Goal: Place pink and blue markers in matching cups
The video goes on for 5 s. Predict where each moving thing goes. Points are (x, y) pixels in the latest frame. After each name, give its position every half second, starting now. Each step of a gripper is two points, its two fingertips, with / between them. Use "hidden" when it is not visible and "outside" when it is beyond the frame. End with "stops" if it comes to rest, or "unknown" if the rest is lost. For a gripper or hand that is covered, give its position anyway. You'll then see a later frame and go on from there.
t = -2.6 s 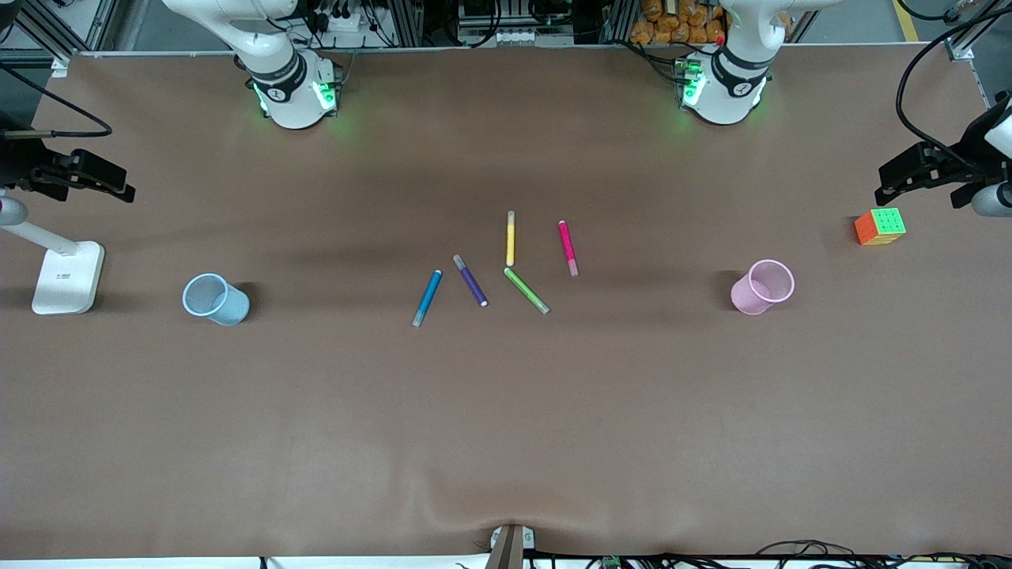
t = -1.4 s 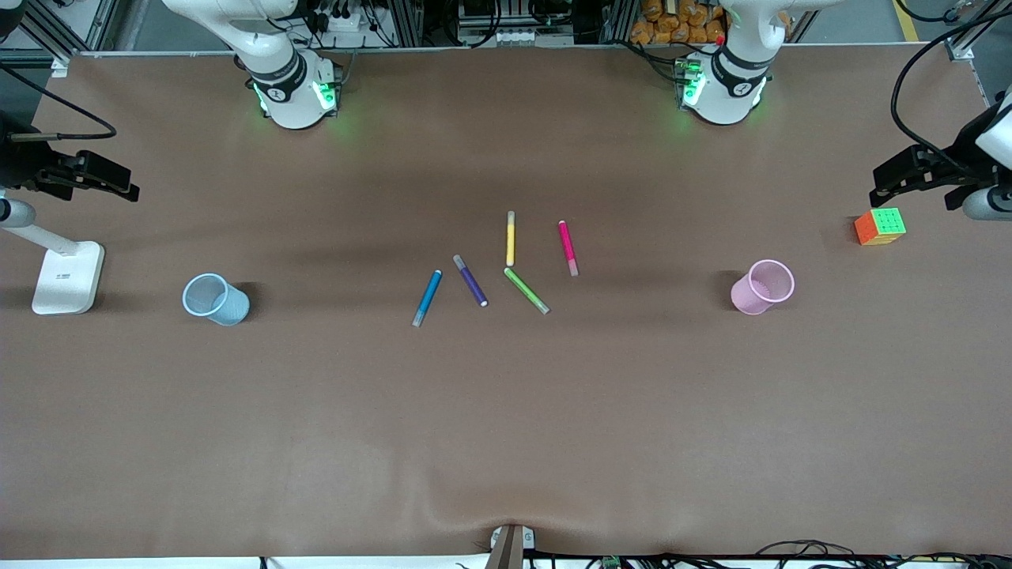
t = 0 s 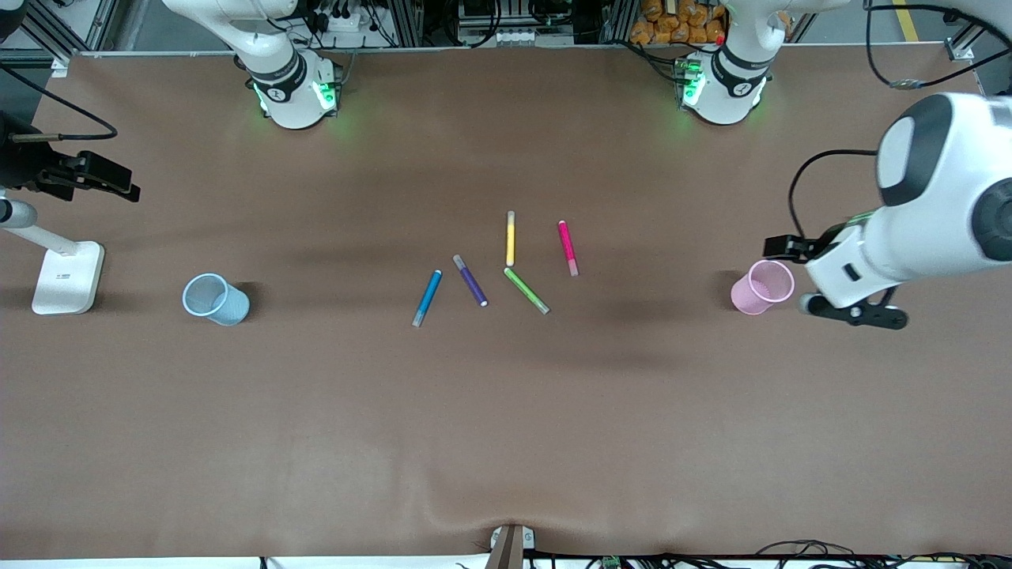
pink marker: (568, 248) (568, 248) (568, 248) (568, 248) (568, 248) (568, 248) (568, 248) (572, 250) (583, 252) (650, 261) (711, 264)
robot's left gripper: (771, 256)/(826, 265) (718, 260)/(771, 264) (662, 262)/(712, 264) (619, 267)/(663, 263) (578, 264)/(618, 259) (566, 265)/(597, 260) (567, 269)/(592, 264) (575, 267)/(582, 266) (588, 274)/(595, 273) (651, 290)/(660, 289) (710, 289)/(719, 288)
robot's right gripper: (75, 195)/(137, 196) (76, 195)/(137, 196) (76, 195)/(137, 196) (76, 195)/(137, 196) (76, 196)/(137, 196) (77, 196)/(138, 197) (77, 197)/(138, 198) (85, 201)/(146, 200) (107, 208)/(169, 204) (180, 194)/(241, 180) (210, 235)/(269, 220)

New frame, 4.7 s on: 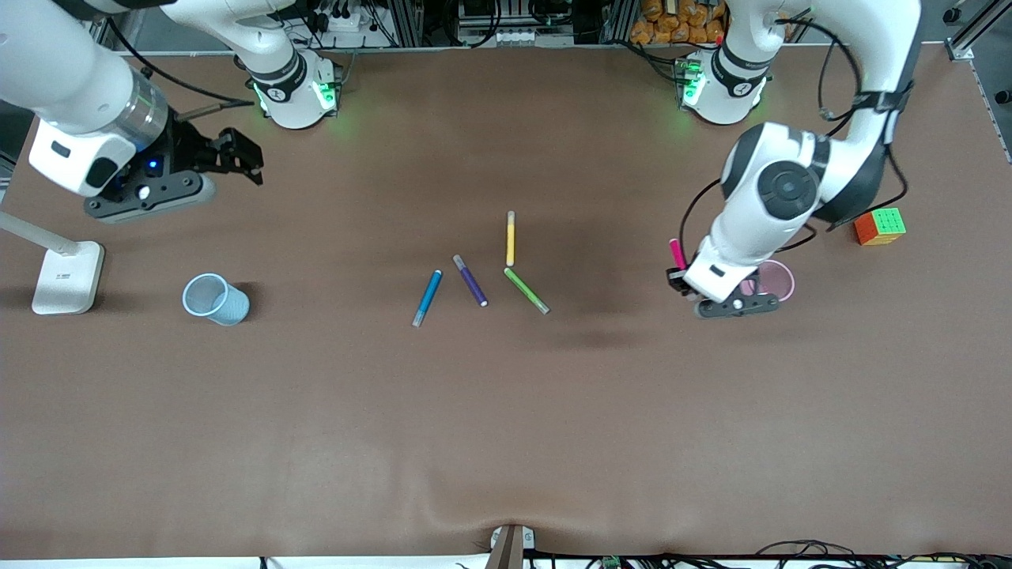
pink marker: (683, 266) (740, 272) (778, 287) (782, 289) (774, 289) (766, 291) stops
robot's left gripper: (687, 291)/(695, 290) (740, 293)/(749, 294) (793, 309)/(803, 310) (778, 307)/(788, 308) (770, 305)/(780, 306) (760, 303)/(803, 310) (770, 304)/(824, 312) (767, 290)/(824, 298) (774, 286)/(833, 293) (806, 271)/(869, 274) (844, 218)/(907, 219)
robot's right gripper: (198, 195)/(259, 179) (227, 263)/(283, 250) (236, 266)/(291, 252) (282, 265)/(335, 246) (317, 277)/(367, 257) (323, 291)/(373, 272) (339, 301)/(387, 286) (369, 309)/(415, 300) stops

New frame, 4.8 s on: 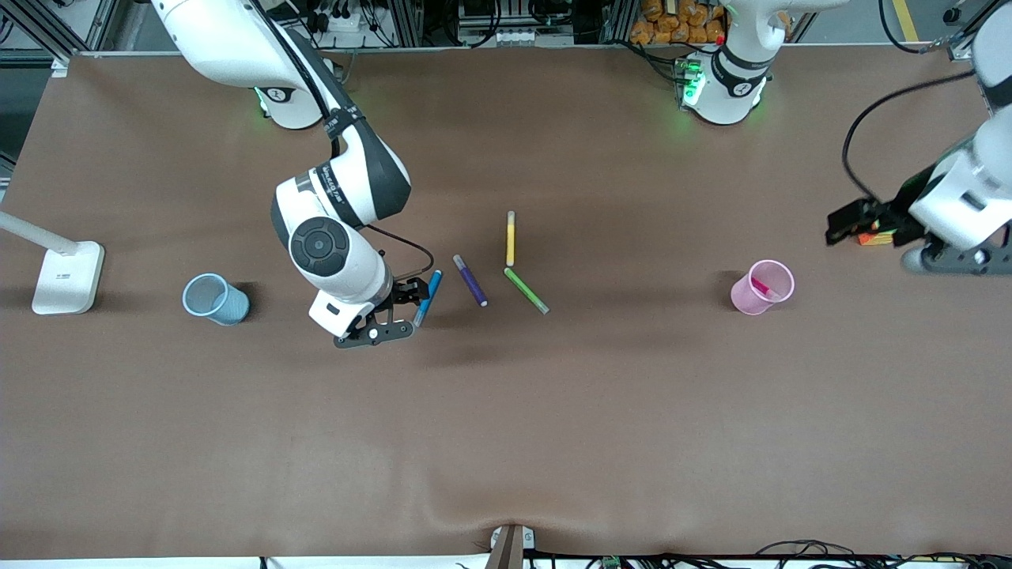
blue marker: (427, 297) (427, 297) (427, 297) (427, 297) (427, 297) (427, 297) (427, 297) (418, 296) (405, 294) (362, 295) (328, 296)
robot's left gripper: (833, 241)/(894, 242) (863, 203)/(928, 205) (880, 188)/(945, 188) (894, 178)/(960, 176) (891, 178)/(956, 176) (890, 178)/(955, 176) (883, 179)/(950, 178) stops
robot's right gripper: (370, 310)/(415, 301) (371, 308)/(417, 302) (394, 302)/(438, 301) (394, 304)/(437, 305) (398, 304)/(440, 307) (402, 304)/(442, 308) (406, 306)/(438, 309) (420, 311)/(428, 311) (405, 310)/(413, 309) (366, 312)/(374, 309) (336, 310)/(344, 306)

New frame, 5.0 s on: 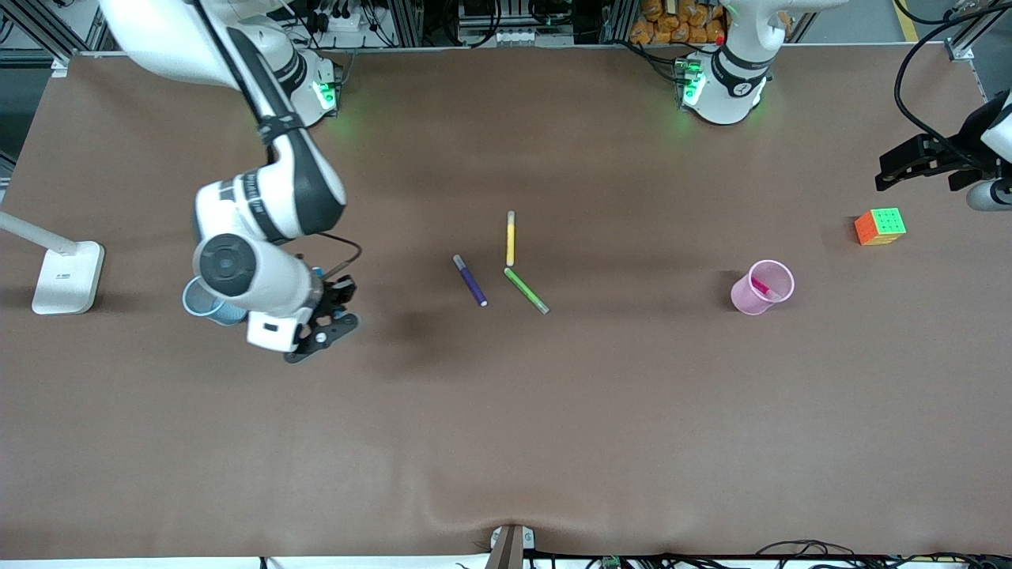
blue marker: (326, 296) (271, 307) (254, 306) (238, 302) (212, 295) (192, 283) (186, 273) (192, 282) (203, 293) (217, 302) (217, 302)
robot's right gripper: (333, 311)/(340, 307) (274, 322)/(280, 316) (260, 314)/(265, 307) (264, 315)/(267, 307) (233, 305)/(236, 296) (211, 289)/(213, 280) (211, 278)/(212, 269) (211, 282)/(212, 274) (204, 297)/(206, 273) (166, 311)/(176, 261) (135, 292)/(156, 242)

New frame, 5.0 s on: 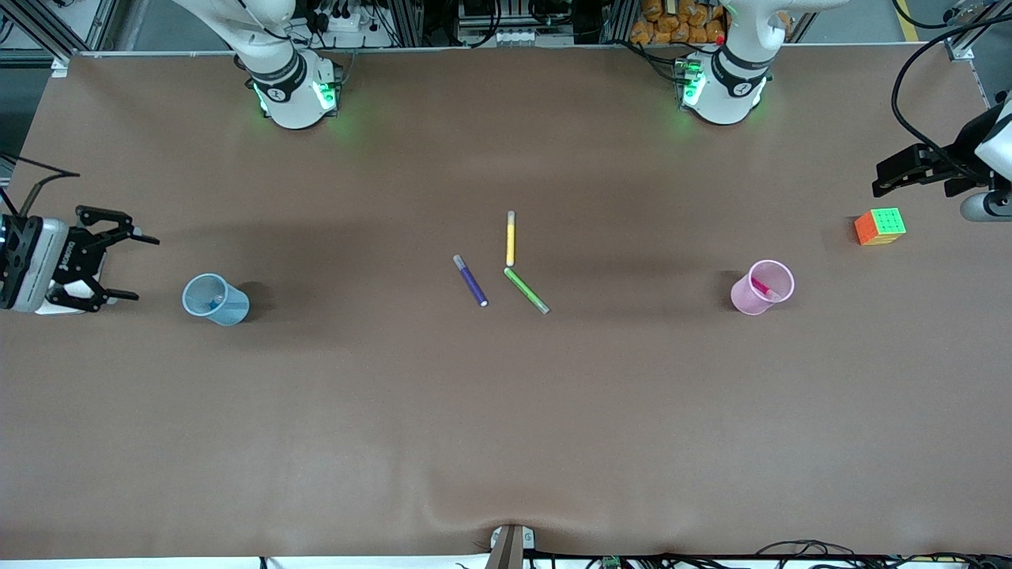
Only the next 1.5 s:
robot's right gripper: (138, 294)/(157, 243) (102, 261)/(151, 224) (69, 233)/(129, 218) (63, 201)/(122, 200)

